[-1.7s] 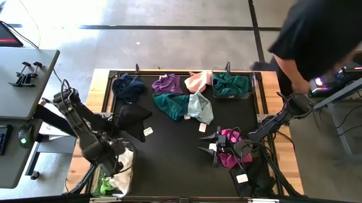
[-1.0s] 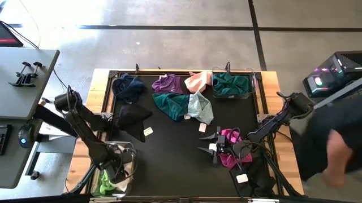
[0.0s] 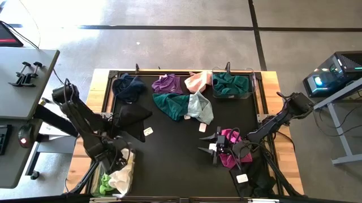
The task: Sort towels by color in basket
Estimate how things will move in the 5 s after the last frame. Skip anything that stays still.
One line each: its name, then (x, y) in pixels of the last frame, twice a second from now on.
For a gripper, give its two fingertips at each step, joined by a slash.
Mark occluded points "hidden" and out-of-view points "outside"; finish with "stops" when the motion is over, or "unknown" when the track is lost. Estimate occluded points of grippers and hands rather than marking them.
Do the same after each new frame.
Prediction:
clear plastic basket: (113, 170) (115, 169) (116, 169) (116, 169) (116, 169) (116, 169) (117, 167) (115, 165) (115, 164) stops
cream towel: (120, 170) (122, 168) (122, 168) (121, 168) (122, 168) (122, 168) (122, 166) (120, 164) stops
lime green towel: (106, 180) (110, 179) (110, 179) (110, 179) (110, 179) (110, 179) (110, 175) (107, 173) (107, 172) stops
left gripper: (112, 174)/(115, 172) (111, 176)/(115, 174) (119, 170)/(126, 166) (125, 165)/(134, 159) (117, 168)/(122, 165) (116, 163)/(120, 161) (122, 161)/(125, 158) (122, 160)/(126, 158) (120, 159)/(123, 157) (117, 159)/(121, 156) (129, 156)/(133, 151)

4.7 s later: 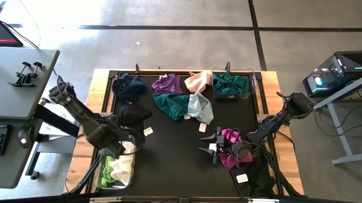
magenta towel: (234, 149) (234, 149) (234, 149) (233, 149) (230, 149) (216, 147) (194, 143) (192, 148) (191, 148) (187, 146) (184, 140)
left gripper: (117, 158)/(120, 156) (137, 154)/(141, 148) (157, 149)/(161, 140) (172, 146)/(177, 133) (170, 147)/(175, 135) (169, 153)/(173, 139) (184, 161)/(185, 148) (190, 154)/(192, 144) (189, 149)/(190, 146) (185, 148)/(185, 145) (180, 142)/(180, 139)
right gripper: (198, 148)/(199, 138) (200, 147)/(202, 137) (203, 145)/(206, 137) (208, 146)/(212, 136) (221, 150)/(223, 140) (212, 147)/(212, 144) (194, 143)/(195, 141) (190, 148)/(190, 146) (190, 150)/(191, 147) (193, 149)/(195, 142) (199, 144)/(202, 139)

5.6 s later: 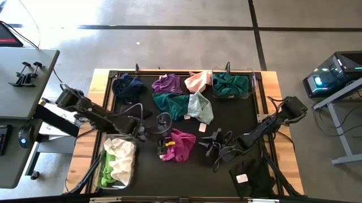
magenta towel: (179, 145) (179, 145) (178, 146) (177, 148) (178, 148) (180, 148) (174, 143) (145, 151) (118, 160) (111, 160) (114, 158)
left gripper: (178, 139)/(178, 136) (178, 135)/(178, 132) (178, 135)/(179, 129) (182, 148)/(186, 134) (184, 150)/(188, 137) (189, 144)/(189, 142) (177, 142)/(177, 140) (147, 159)/(149, 157) (121, 173)/(124, 172) (118, 169)/(123, 166) (111, 162)/(122, 157)

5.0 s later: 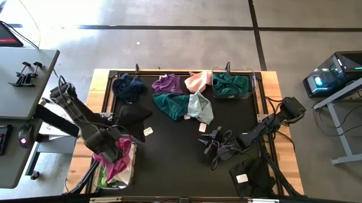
clear plastic basket: (115, 161) (120, 159) (121, 160) (121, 160) (120, 158) (120, 154) (119, 153) stops
cream towel: (120, 161) (124, 160) (125, 161) (126, 161) (124, 159) (125, 156) (124, 154) stops
lime green towel: (108, 170) (111, 168) (112, 168) (112, 168) (110, 166) (111, 163) stops
magenta towel: (114, 158) (121, 155) (123, 157) (123, 157) (122, 154) (122, 150) (120, 150) (118, 149) stops
left gripper: (111, 162)/(122, 157) (123, 169)/(131, 163) (121, 167)/(130, 160) (120, 165)/(129, 159) (121, 166)/(128, 162) (118, 166)/(125, 162) (121, 163)/(129, 157) (123, 160)/(132, 152) (133, 158)/(142, 148) (147, 156)/(154, 144) (160, 151)/(165, 138)

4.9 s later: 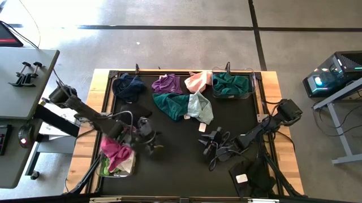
pale blue towel: (200, 108) (200, 108) (200, 108) (200, 109) (196, 116) (192, 123) (192, 125) (192, 125) (192, 125) (192, 125) (183, 128)
left gripper: (158, 155)/(164, 140) (164, 141)/(170, 129) (168, 131)/(172, 119) (175, 114)/(174, 101) (176, 122)/(177, 110) (178, 130)/(180, 118) (186, 136)/(187, 124) (186, 134)/(186, 122) (187, 128)/(187, 122) (188, 125)/(188, 122) (179, 126)/(179, 124)
right gripper: (199, 140)/(201, 135) (193, 142)/(195, 135) (191, 129)/(193, 118) (191, 113)/(195, 104) (191, 118)/(193, 112) (191, 124)/(190, 121) (190, 126)/(190, 123) (190, 126)/(189, 124) (190, 125)/(190, 123) (191, 126)/(190, 122) (192, 128)/(192, 121)

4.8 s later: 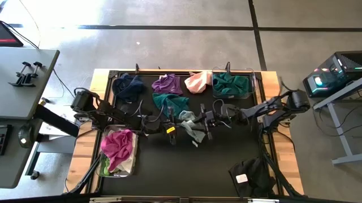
pale blue towel: (192, 126) (171, 131) (150, 136) (129, 140) (125, 150) (123, 154) stops
left gripper: (187, 124)/(187, 122) (166, 128)/(167, 126) (146, 133)/(147, 130) (125, 137)/(127, 135) (122, 154)/(124, 152) (118, 159)/(121, 157) (117, 160)/(121, 158) (118, 163)/(122, 160) (120, 160)/(126, 157) (119, 157)/(128, 151) (119, 157)/(129, 150)
right gripper: (191, 128)/(191, 121) (194, 129)/(193, 122) (196, 130)/(196, 122) stops

